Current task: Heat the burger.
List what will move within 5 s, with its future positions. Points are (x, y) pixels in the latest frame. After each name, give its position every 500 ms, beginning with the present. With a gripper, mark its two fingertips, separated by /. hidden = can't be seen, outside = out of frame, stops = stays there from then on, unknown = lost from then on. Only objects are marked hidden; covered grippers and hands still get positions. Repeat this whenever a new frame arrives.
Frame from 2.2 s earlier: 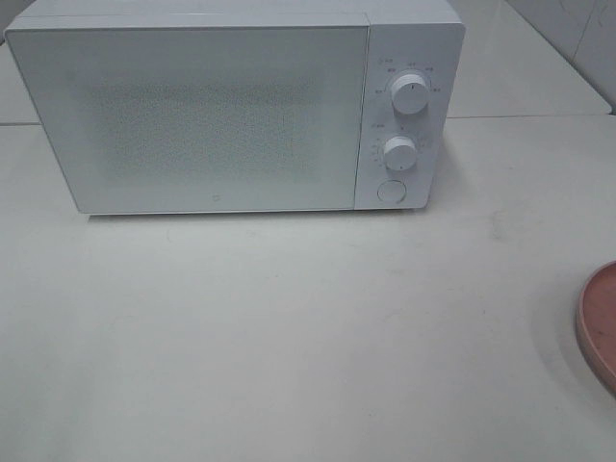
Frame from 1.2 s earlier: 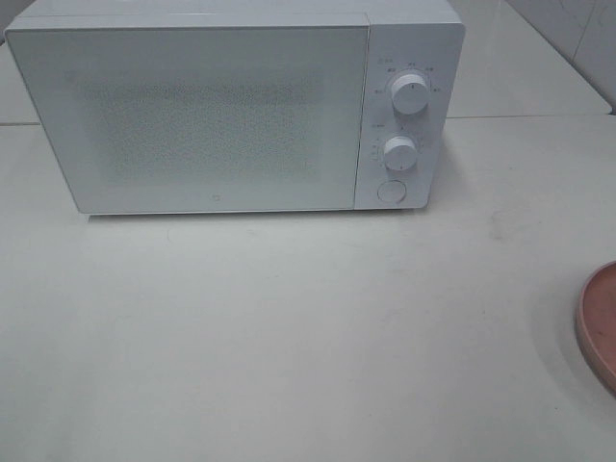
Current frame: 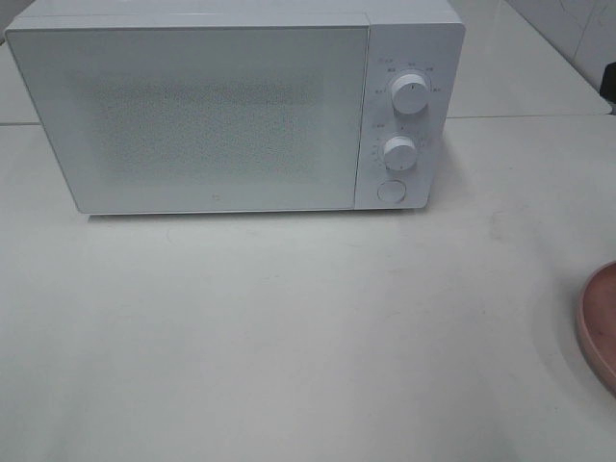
black robot gripper: (602, 92)/(608, 67) (548, 95)/(553, 73) (517, 110)/(523, 92) (532, 138)/(539, 120) (486, 175)/(493, 158) (439, 222)/(444, 206) (424, 230)/(433, 213) (447, 225)/(450, 208) (462, 226)/(459, 211) (447, 221)/(446, 208) (425, 213)/(423, 203)

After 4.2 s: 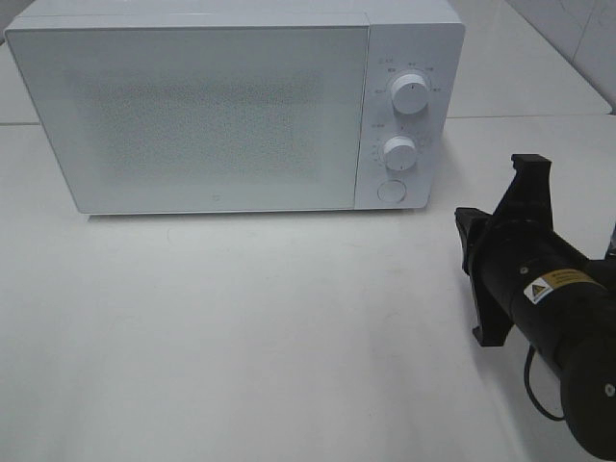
white microwave door: (200, 119) (200, 119) (200, 119) (200, 119) (200, 119) (200, 119) (200, 119) (200, 119) (189, 149) (151, 191) (130, 206)
black robot gripper: (461, 225)/(459, 211) (438, 218)/(437, 206) (415, 210)/(414, 201) (393, 203)/(392, 195) (393, 197)/(392, 190) (392, 193)/(391, 187) (389, 193)/(388, 186) (387, 193)/(386, 186) (385, 191)/(384, 185) (385, 192)/(384, 185) (384, 213)/(382, 207)

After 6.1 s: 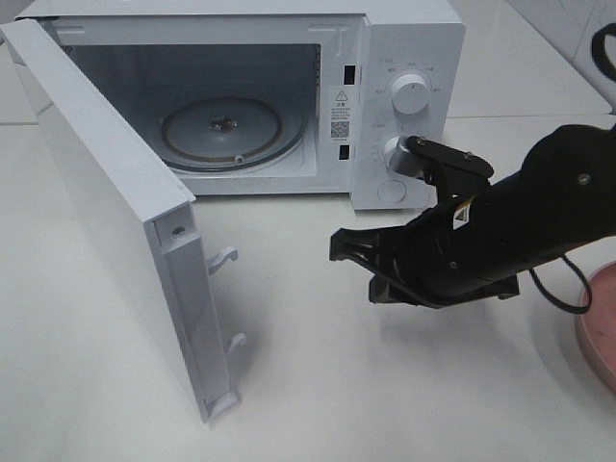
black robot gripper: (379, 287)/(375, 283) (484, 328)/(477, 324) (538, 343)/(526, 344) (560, 341)/(541, 351) (581, 339)/(555, 357) (590, 341)/(555, 362) (596, 344)/(550, 368) (603, 347)/(546, 373) (601, 357)/(584, 369) (607, 366)/(597, 377) (612, 363)/(603, 373)

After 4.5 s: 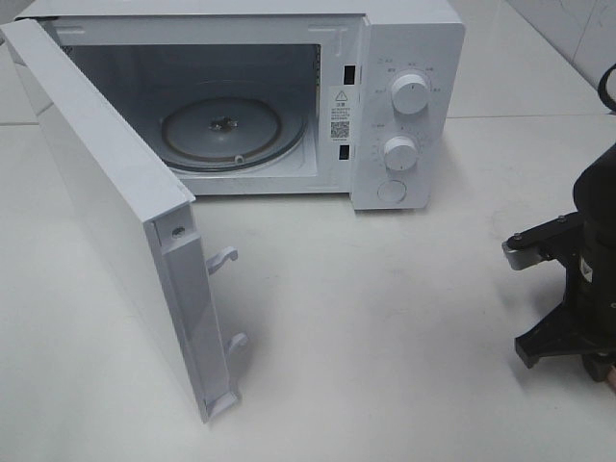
pink plate: (614, 335) (614, 335) (614, 311) (614, 288) (614, 278) (613, 286) (587, 298) (531, 298) (484, 287) (468, 266) (456, 243)
burger: hidden hidden hidden hidden (614, 241) (602, 241) (568, 248) (503, 244) (447, 234) (419, 229) (409, 211)
black robot gripper: (607, 366)/(597, 377) (612, 363)/(603, 373) (612, 348)/(605, 360) (611, 334)/(606, 347) (614, 341)/(613, 355) (614, 355)/(614, 370) (614, 363)/(614, 378) (582, 352)/(577, 367) (545, 333)/(541, 347) (533, 304)/(529, 319) (526, 274)/(522, 289)

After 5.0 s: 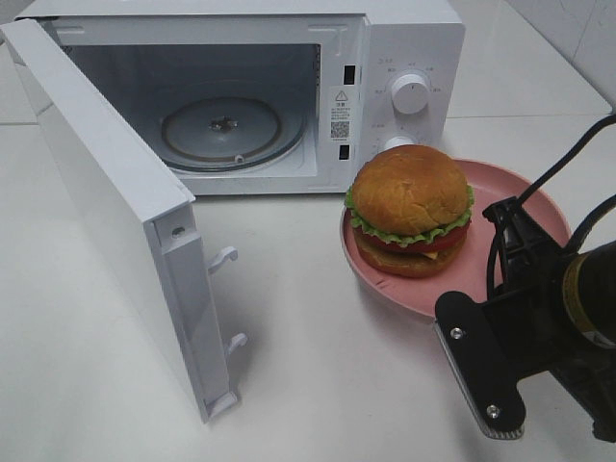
pink plate: (456, 243) (424, 238) (385, 244) (371, 232) (357, 219) (333, 206) (293, 193) (252, 163) (237, 154) (227, 141) (221, 125)
burger: (409, 211) (379, 210) (342, 218) (329, 206) (315, 194) (290, 182) (249, 169) (216, 136) (201, 129) (193, 115) (192, 102)
black robot gripper: (526, 274)/(522, 289) (501, 269)/(498, 284) (469, 280)/(467, 294) (457, 262)/(455, 276) (444, 244)/(442, 258) (417, 226)/(416, 240) (369, 209)/(367, 223) (319, 176)/(317, 189) (297, 164)/(295, 176) (280, 152)/(278, 164) (266, 135)/(264, 146)

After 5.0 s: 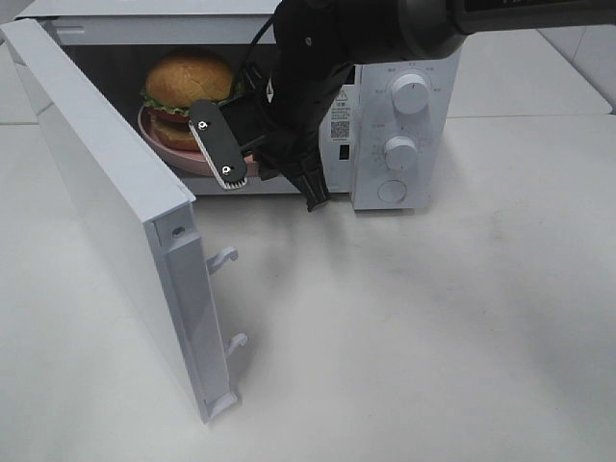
pink plate: (221, 125) (212, 112) (219, 120) (226, 118) stops
black robot gripper: (266, 135)/(264, 146) (249, 124)/(247, 136) (249, 135)/(247, 146) (255, 130)/(254, 150) (268, 126)/(271, 161) (284, 122)/(295, 177) (314, 118)/(327, 185) (388, 125)/(384, 199) (493, 161)/(493, 219) outside outside

